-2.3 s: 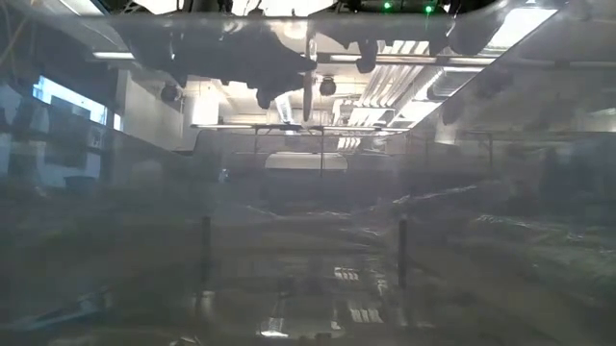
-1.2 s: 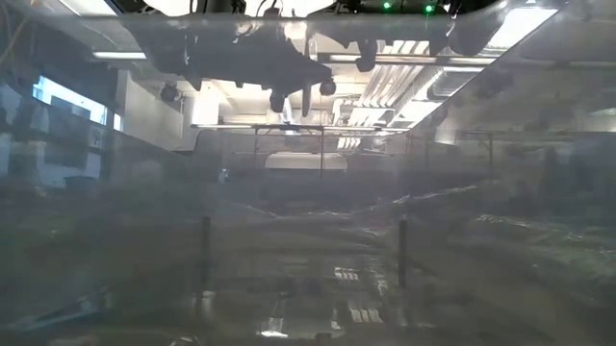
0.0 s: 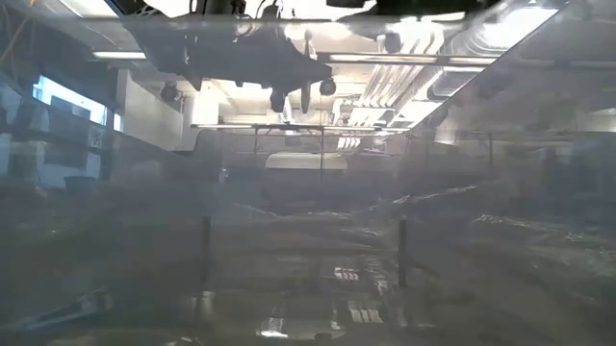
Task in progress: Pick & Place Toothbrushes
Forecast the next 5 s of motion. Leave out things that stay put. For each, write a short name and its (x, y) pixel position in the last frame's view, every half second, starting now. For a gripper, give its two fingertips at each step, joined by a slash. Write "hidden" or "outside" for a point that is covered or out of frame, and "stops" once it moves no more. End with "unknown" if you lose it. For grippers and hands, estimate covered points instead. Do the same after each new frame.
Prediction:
slim toothbrush: (306, 69) (266, 79) (230, 101) (218, 117) hidden hidden hidden hidden hidden hidden hidden
robot's left gripper: (329, 73)/(329, 72) (288, 84)/(288, 83) (242, 118)/(243, 117) (227, 138)/(227, 139) (216, 171)/(216, 172) (213, 176)/(213, 176) (211, 175)/(215, 177) (215, 176)/(217, 177) (217, 176)/(219, 176) (223, 152)/(226, 151) (230, 109)/(232, 107)
robot's right gripper: (329, 3)/(338, 20) outside/(374, 7) (370, 5)/(375, 17) (370, 8)/(375, 19) (370, 8)/(375, 19) (370, 8)/(375, 20) (370, 13)/(375, 24) stops

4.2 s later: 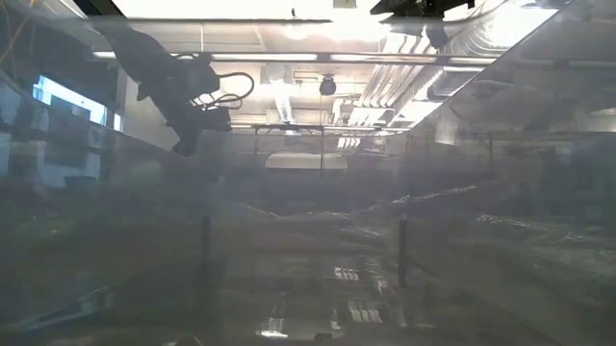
robot's left gripper: (222, 171)/(225, 171) (223, 134)/(225, 133) (237, 97)/(238, 95) (249, 82)/(249, 79) (252, 74)/(253, 71) (251, 91)/(251, 88) (253, 129)/(253, 126) (250, 172)/(249, 169) (244, 198)/(243, 196) (249, 202)/(246, 202) (248, 202)/(245, 202)

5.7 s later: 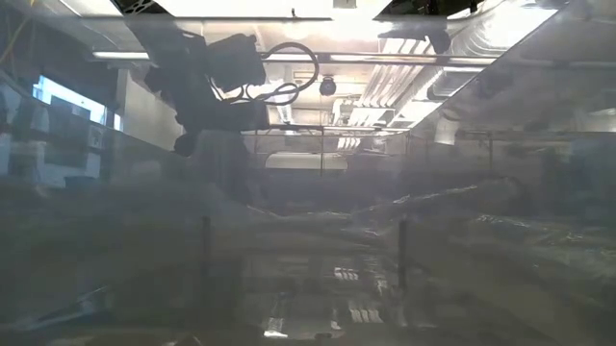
robot's left gripper: (248, 202)/(245, 203) (248, 202)/(245, 203) (235, 213)/(232, 214) (234, 222)/(231, 223) (237, 229)/(234, 231) (236, 230)/(234, 231) (235, 230)/(233, 232) (235, 231)/(233, 232) (233, 232)/(233, 232) (233, 202)/(233, 202) (271, 98)/(271, 97)
robot's right gripper: (373, 25)/(378, 35) (373, 25)/(378, 35) (373, 25)/(378, 35) (373, 25)/(378, 35) (374, 28)/(379, 38) (374, 29)/(379, 39) (374, 31)/(379, 40) outside/(396, 4) (370, 1)/(375, 14) outside/(372, 9) outside/(372, 9)

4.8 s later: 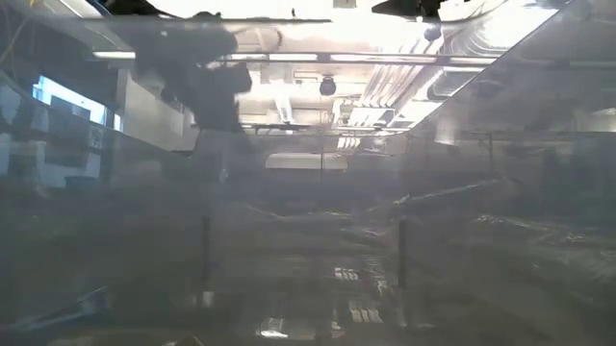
orange toothbrush in clear wrapper: hidden (284, 47) (292, 32) (299, 35) (299, 37) (300, 36) (306, 38) (327, 50) (334, 60) (330, 53) (332, 45)
robot's left gripper: (253, 147)/(253, 147) (285, 45)/(285, 44) (285, 45)/(285, 44) (293, 47)/(293, 46) (292, 49)/(292, 48) (292, 53)/(292, 46) (291, 52)/(291, 37) (269, 48)/(271, 35) (265, 55)/(269, 42) (265, 55)/(269, 41) (264, 62)/(268, 48)
robot's right gripper: outside/(372, 10) outside/(356, 4) (317, 1)/(321, 18) outside/(318, 19) (315, 8)/(316, 9) (314, 10)/(315, 11) (316, 17)/(316, 18) (334, 28)/(334, 29) (336, 43)/(337, 44) (333, 29)/(333, 30) (334, 22)/(334, 23)

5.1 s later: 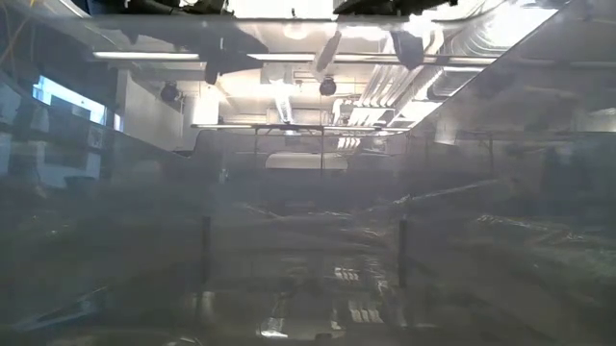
orange toothbrush in clear wrapper: (332, 43) (338, 9) hidden hidden (397, 46) (393, 121) (397, 179) (416, 264) stops
robot's left gripper: (263, 65)/(267, 52) (255, 84)/(260, 72) (254, 86)/(258, 74) (247, 98)/(252, 86) (241, 105)/(246, 94) (241, 106)/(246, 94) (240, 107)/(245, 96) (231, 116)/(237, 105) (231, 116)/(237, 105) (231, 116)/(236, 106) (235, 111)/(237, 106)
robot's right gripper: (335, 15)/(336, 16) outside outside outside outside (303, 37)/(303, 41) (307, 31)/(310, 55) outside/(318, 34) outside (358, 24)/(358, 27) (361, 65)/(361, 65)

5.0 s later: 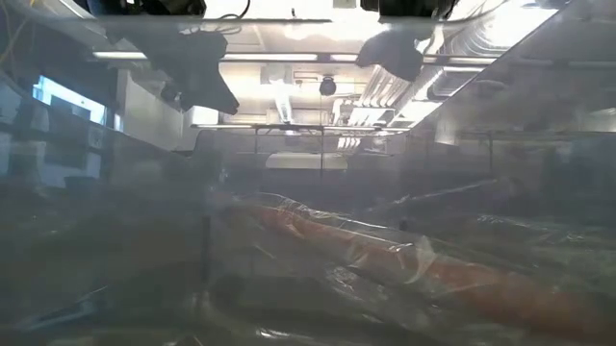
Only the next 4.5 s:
slim toothbrush: hidden hidden hidden hidden hidden hidden hidden hidden (401, 123) (399, 74)
robot's right gripper: (361, 65)/(361, 65) (364, 76)/(364, 76) (405, 111)/(405, 111) (426, 144)/(426, 144) (427, 162)/(429, 165) (428, 169)/(430, 170) (421, 210)/(422, 206) (422, 218)/(422, 215) (408, 184)/(408, 183) (376, 32)/(377, 33)

